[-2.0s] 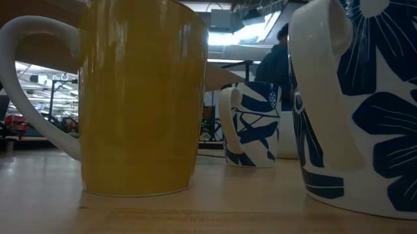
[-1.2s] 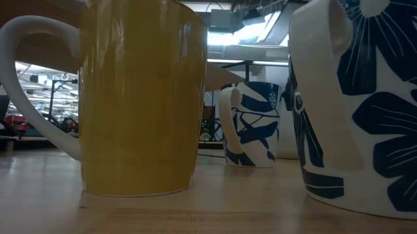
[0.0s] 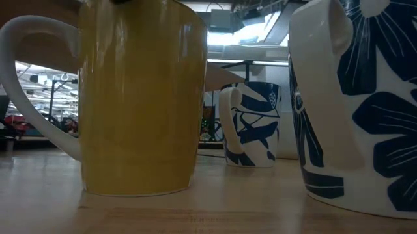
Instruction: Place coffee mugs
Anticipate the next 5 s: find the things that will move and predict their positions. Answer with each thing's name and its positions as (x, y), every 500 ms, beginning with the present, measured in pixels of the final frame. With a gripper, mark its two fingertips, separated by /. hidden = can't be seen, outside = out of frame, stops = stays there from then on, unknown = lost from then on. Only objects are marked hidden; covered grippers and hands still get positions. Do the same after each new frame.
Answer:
yellow mug: (132, 96) (152, 91) (161, 69) (179, 26) (190, 18) (195, 31) (190, 40) (167, 32) (159, 32) (168, 43) (175, 51)
left gripper: (120, 3)/(134, 13) (156, 25)/(160, 29) outside outside outside outside (195, 26)/(194, 27) (169, 17)/(169, 20) (159, 19)/(160, 21) (166, 32)/(169, 33) (171, 41)/(174, 41)

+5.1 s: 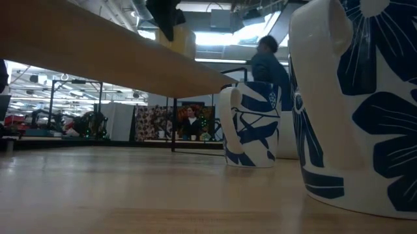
plain white mug: (291, 135) (291, 135) (291, 135) (291, 135) (291, 135) (291, 135) (291, 134) (291, 133) (289, 130) (280, 91) (271, 18)
left gripper: (171, 42)/(175, 42) (171, 43)/(175, 43) (166, 41)/(183, 38) outside outside outside outside outside outside outside outside
right gripper: outside outside outside outside outside outside (302, 101)/(318, 102) (302, 114)/(312, 115) (301, 121)/(307, 122) (294, 81)/(300, 83) (286, 6)/(292, 9)

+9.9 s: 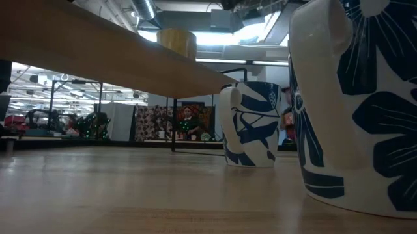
plain white mug: hidden hidden hidden hidden (146, 0) (139, 4) (139, 13) (141, 15) (139, 15) (135, 14) (136, 14)
left gripper: outside outside outside outside outside (108, 3)/(114, 4) (102, 10)/(110, 13) (103, 10)/(110, 13) (101, 9)/(109, 13) (97, 10)/(106, 14) (98, 11)/(107, 14)

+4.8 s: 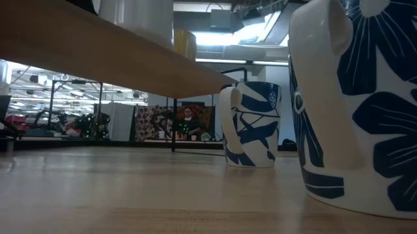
plain white mug: (136, 14) (137, 14) (139, 14) (141, 14) (142, 14) (144, 14) (144, 14) (144, 14) (144, 14) (145, 16) (145, 18)
left gripper: (96, 11)/(106, 14) (99, 10)/(108, 14) (102, 9)/(110, 13) (105, 8)/(112, 13) (106, 8)/(113, 12) (99, 6)/(112, 11) (94, 4)/(110, 10) (87, 3)/(107, 12) (79, 3)/(104, 15) stops

